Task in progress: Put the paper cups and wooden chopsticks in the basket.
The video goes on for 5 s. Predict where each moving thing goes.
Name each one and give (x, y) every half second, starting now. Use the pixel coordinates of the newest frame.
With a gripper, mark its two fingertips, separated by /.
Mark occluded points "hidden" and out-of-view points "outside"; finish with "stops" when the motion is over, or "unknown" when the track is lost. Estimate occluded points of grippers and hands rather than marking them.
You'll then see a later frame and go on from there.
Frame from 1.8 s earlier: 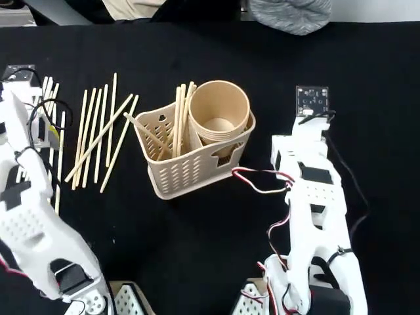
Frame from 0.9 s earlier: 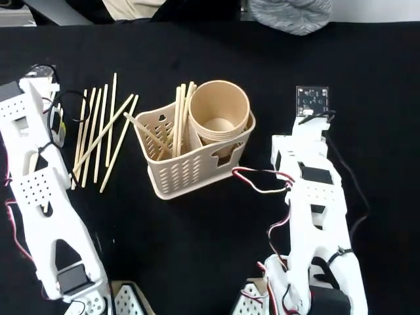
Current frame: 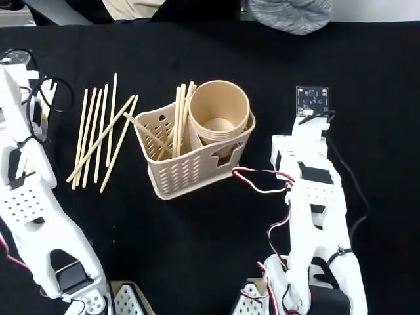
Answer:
wooden chopstick: (36, 155) (26, 130) (77, 87) (92, 92) (149, 90) (179, 113) (178, 130) stops
wooden chopstick: (33, 149) (21, 125) (69, 77) (79, 84) (142, 81) (182, 105) (171, 128) stops
left gripper: (35, 133)/(42, 134) (24, 109)/(31, 109) (70, 75)/(79, 73) (79, 91)/(98, 89) (140, 81)/(155, 84) (147, 89)/(184, 96) (58, 83)/(100, 78) (8, 105)/(43, 101) (5, 127)/(38, 126) (7, 125)/(38, 124) (10, 123)/(38, 122)

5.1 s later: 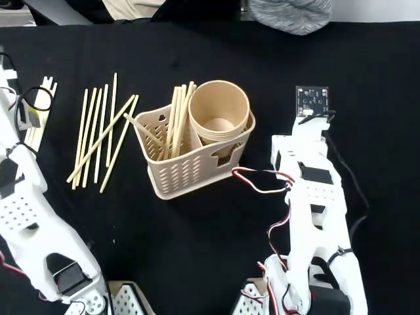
wooden chopstick: (42, 131) (42, 131) (42, 131) (42, 130) (45, 129) (44, 128) (46, 116) (53, 103) (61, 91) (75, 77) (103, 68)
wooden chopstick: (37, 139) (38, 139) (38, 138) (39, 138) (42, 137) (42, 136) (47, 126) (57, 116) (69, 108) (94, 87) (118, 79)
left gripper: (10, 122)/(38, 122) (23, 128)/(48, 129) (30, 130)/(48, 131) (35, 132)/(48, 132) (40, 132)/(52, 133) (41, 133)/(50, 133) (44, 122)/(53, 122) (52, 114)/(63, 114) (62, 109)/(76, 109) (94, 98)/(113, 94) (119, 93)/(136, 89)

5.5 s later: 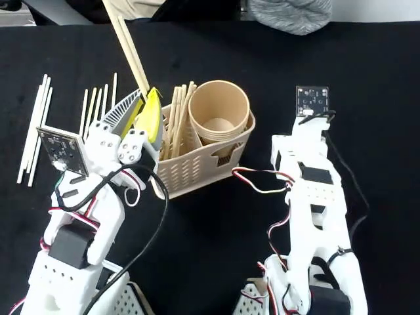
wooden chopstick: (134, 60) (155, 136) stops
wooden chopstick: (142, 73) (172, 145) (177, 156) stops
wooden chopstick: (100, 138) (100, 138) (100, 138) (98, 138) (95, 136) (91, 134) (72, 113) (52, 91) (39, 83) (58, 92) (84, 84)
wooden chopstick: (101, 133) (101, 133) (101, 133) (100, 134) (96, 135) (93, 136) stops
left gripper: (141, 89)/(154, 88) (122, 91)/(143, 90) (76, 100)/(99, 96) (65, 119)/(87, 118) (76, 131)/(91, 131) (87, 143)/(94, 144) (72, 129)/(80, 129) (57, 115)/(66, 113) (49, 109)/(60, 106) (72, 108)/(85, 105) (102, 102)/(117, 100)

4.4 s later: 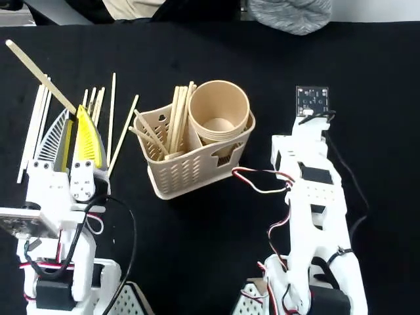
wooden chopstick: (56, 92) (64, 91) (147, 68) (166, 96) (174, 119) (177, 129) stops
wooden chopstick: (39, 125) (39, 125) (39, 125) (39, 125) (39, 125) (39, 125) (39, 125) (39, 125) (37, 124) (36, 125) (30, 125)
wooden chopstick: (41, 137) (41, 137) (41, 137) (41, 137) (41, 137) (40, 137) (40, 136) (39, 136) (36, 133) (34, 131) (31, 130)
left gripper: (68, 108)/(81, 105) (88, 109)/(104, 106) (148, 83)/(162, 85) (140, 92)/(165, 95) (54, 97)/(82, 95) (19, 107)/(48, 104) (19, 120)/(46, 119) (18, 131)/(45, 131) (27, 133)/(41, 133) (31, 134)/(39, 134) (27, 133)/(35, 133)

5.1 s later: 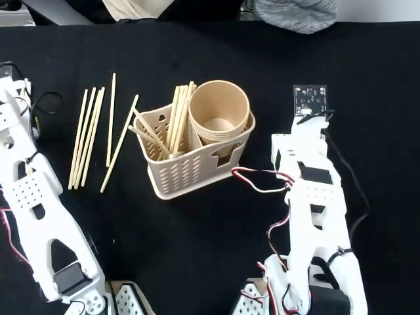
wooden chopstick: (28, 124) (21, 120) (20, 113) (51, 95) (82, 77) (113, 64) (138, 67) (161, 81) (176, 113) (178, 124) (179, 135)
left gripper: (26, 133)/(34, 133) (18, 127)/(26, 127) (17, 121)/(25, 121) (50, 106)/(59, 107) (83, 92)/(93, 93) (114, 82)/(125, 84) (137, 82)/(149, 84) (155, 85)/(171, 88) (135, 107)/(156, 111) (67, 124)/(85, 124) (0, 141)/(13, 136)
right gripper: (288, 144)/(296, 144) (288, 144)/(296, 144) (288, 144)/(296, 144) (288, 144)/(296, 144) (288, 144)/(296, 144) (288, 146)/(295, 146) (284, 156)/(292, 156) (279, 167)/(287, 167) (276, 171)/(284, 171) stops

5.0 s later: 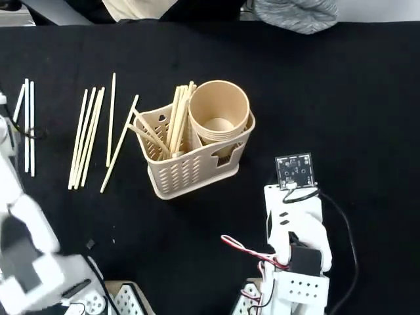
wooden chopstick: (27, 125) (27, 124) (27, 123) (23, 120) (20, 106) (28, 83) (92, 74) (147, 88) (171, 117) (179, 130) (178, 130)
left gripper: (0, 141)/(13, 136) (9, 138)/(26, 136) (19, 136)/(31, 135) (20, 132)/(27, 132) (18, 120)/(26, 120) (29, 103)/(40, 101) (98, 103)/(110, 103) (148, 107)/(162, 108) (121, 105)/(143, 102) (46, 117)/(73, 113) (5, 135)/(25, 131)
right gripper: (276, 171)/(283, 171) (276, 171)/(283, 171) (276, 171)/(283, 171) (276, 171)/(283, 171) (276, 171)/(283, 171) (276, 171)/(283, 171) (276, 178)/(283, 178) (276, 184)/(283, 183) stops

